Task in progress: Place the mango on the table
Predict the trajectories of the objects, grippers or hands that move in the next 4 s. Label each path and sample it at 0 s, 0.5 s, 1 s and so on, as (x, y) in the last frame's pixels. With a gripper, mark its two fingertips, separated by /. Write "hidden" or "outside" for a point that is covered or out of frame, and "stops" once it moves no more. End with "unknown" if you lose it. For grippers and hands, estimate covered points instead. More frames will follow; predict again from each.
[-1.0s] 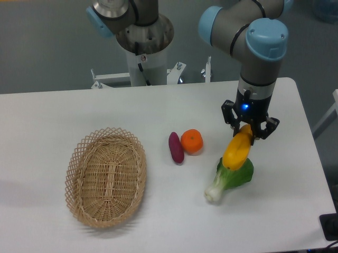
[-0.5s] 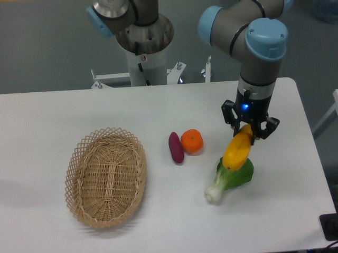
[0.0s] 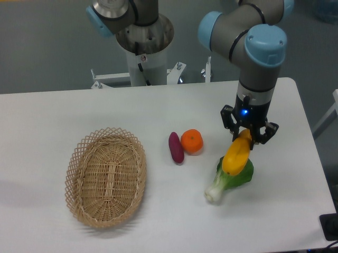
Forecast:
yellow mango: (237, 153) (232, 178) (212, 194) (188, 206) (177, 209) stops
gripper: (243, 147)/(230, 141) (236, 171)/(222, 167) (219, 185)/(205, 182) (192, 197)/(178, 193) (184, 200)/(169, 195) (189, 201)/(167, 194) (204, 200)/(174, 192) (235, 182)/(201, 175) (258, 148)/(225, 136)

